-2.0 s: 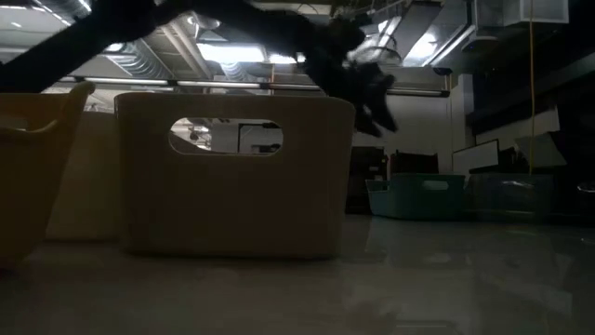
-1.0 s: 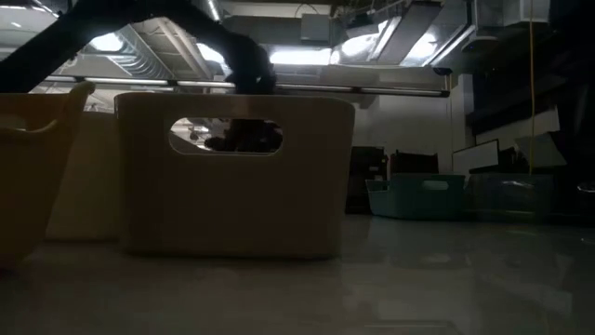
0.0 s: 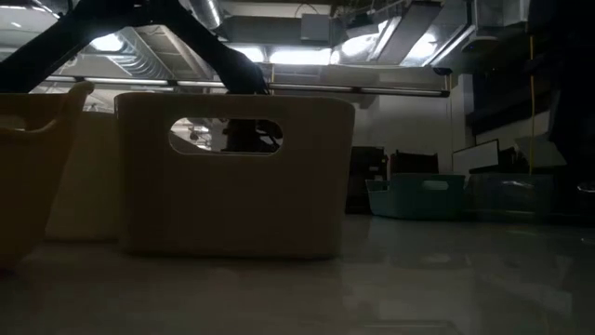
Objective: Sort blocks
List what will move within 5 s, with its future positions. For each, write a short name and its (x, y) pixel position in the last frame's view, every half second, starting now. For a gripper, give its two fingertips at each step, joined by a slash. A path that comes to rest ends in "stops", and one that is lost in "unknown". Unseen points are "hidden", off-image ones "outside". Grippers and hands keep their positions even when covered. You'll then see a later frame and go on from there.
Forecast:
yellow block: hidden hidden hidden hidden hidden hidden hidden (382, 101) (405, 79) (408, 72) (405, 73)
robot's left gripper: (230, 202)/(243, 203) (232, 206)/(246, 207) (236, 207)/(243, 208) (243, 212)/(252, 213) (253, 207)/(258, 207) (283, 181)/(288, 177) (347, 146)/(349, 136) (386, 111)/(385, 97) (412, 84)/(408, 69) (418, 76)/(412, 60) (421, 81)/(412, 57)
robot's right gripper: outside/(566, 135) outside/(566, 135) outside/(566, 135) outside/(575, 138) outside/(562, 134) (519, 114)/(500, 104) (472, 99)/(460, 85) (428, 82)/(412, 70) (429, 65)/(406, 56) (421, 56)/(407, 51) (417, 57)/(409, 54)

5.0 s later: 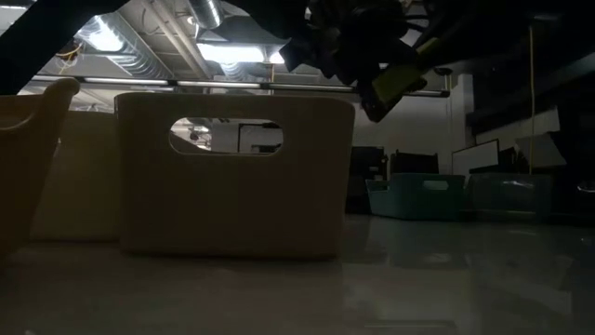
yellow block: (405, 73) (420, 87) (473, 117) (476, 138) hidden hidden hidden hidden hidden hidden hidden
robot's left gripper: (421, 81)/(412, 57) (351, 116)/(348, 96) (310, 135)/(310, 122) (303, 144)/(304, 135) (284, 172)/(282, 168) (279, 193)/(274, 194) (279, 208)/(273, 210) (275, 213)/(273, 214) (291, 197)/(290, 198) (325, 155)/(325, 153) (327, 108)/(327, 98)
robot's right gripper: (417, 57)/(409, 54) (426, 79)/(422, 75) (478, 110)/(478, 107) (478, 132)/(480, 130) (480, 162)/(481, 159) (483, 171)/(485, 162) (483, 171)/(484, 163) (482, 171)/(484, 162) (482, 171)/(484, 162) (479, 161)/(482, 154) (476, 142)/(481, 135)

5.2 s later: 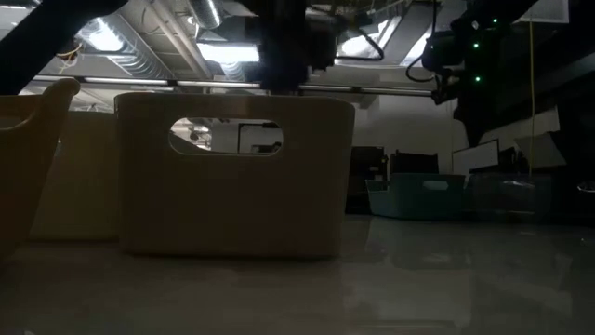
beige plastic bin: (234, 174) (234, 174) (234, 174) (234, 174) (234, 174) (234, 174) (246, 175) stops
yellow plastic bin: (25, 167) (25, 167) (25, 167) (25, 167) (25, 167) (29, 170) (56, 188) stops
robot's left gripper: (292, 79)/(291, 64) outside outside outside (31, 39)/outside (28, 139)/outside (77, 112)/(9, 91) (234, 31)/(227, 23) (257, 99)/(262, 100) (251, 163)/(255, 164) (253, 184)/(257, 187)
robot's right gripper: (478, 142)/(482, 135) (472, 144)/(476, 140) (463, 138)/(468, 144) (461, 136)/(467, 143) (458, 136)/(464, 143) (458, 136)/(463, 143) (458, 136)/(463, 143) (443, 123)/(444, 134) (447, 94)/(442, 107) (439, 84)/(425, 98) (447, 102)/(431, 115)

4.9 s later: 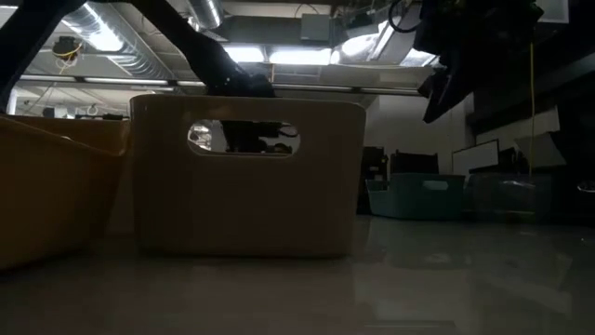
yellow plastic bin: (56, 188) (56, 188) (55, 187) (51, 185) (42, 182) (40, 181) (37, 178) stops
robot's left gripper: (255, 183)/(259, 186) (250, 192)/(254, 194) (250, 202)/(253, 205) (249, 203)/(252, 206) (249, 204)/(251, 206) (243, 205)/(246, 206) (244, 207)/(245, 209) (248, 206)/(247, 209) (251, 195)/(250, 198) (243, 181)/(244, 187) (242, 182)/(240, 188)

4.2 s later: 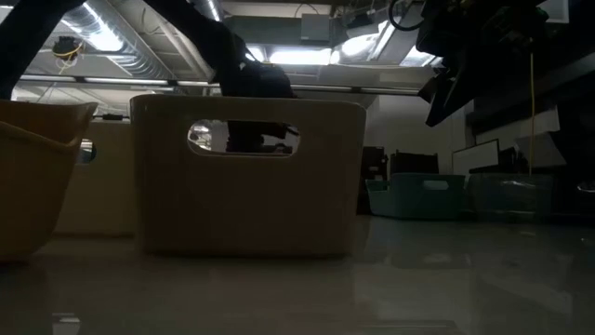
robot's left gripper: (254, 183)/(253, 186) (244, 180)/(245, 187) (241, 186)/(239, 191) (236, 197)/(233, 199) (235, 197)/(232, 199) (235, 195)/(233, 197) (189, 188)/(197, 189) (186, 191)/(196, 190) (190, 197)/(198, 199) (174, 211)/(181, 215) (187, 206)/(188, 206)

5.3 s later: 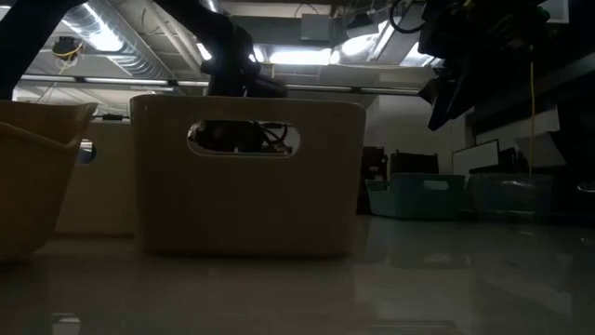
red block: hidden hidden (287, 131) (284, 115) hidden hidden hidden hidden hidden hidden hidden
robot's left gripper: (203, 192)/(204, 192) (271, 159)/(272, 159) (294, 117)/(294, 114) (292, 135)/(291, 133) (289, 149)/(289, 148) (257, 161)/(261, 162) (252, 170)/(255, 172) (247, 192)/(245, 193) (235, 201)/(234, 202) (234, 202)/(234, 203) (231, 212)/(231, 212)

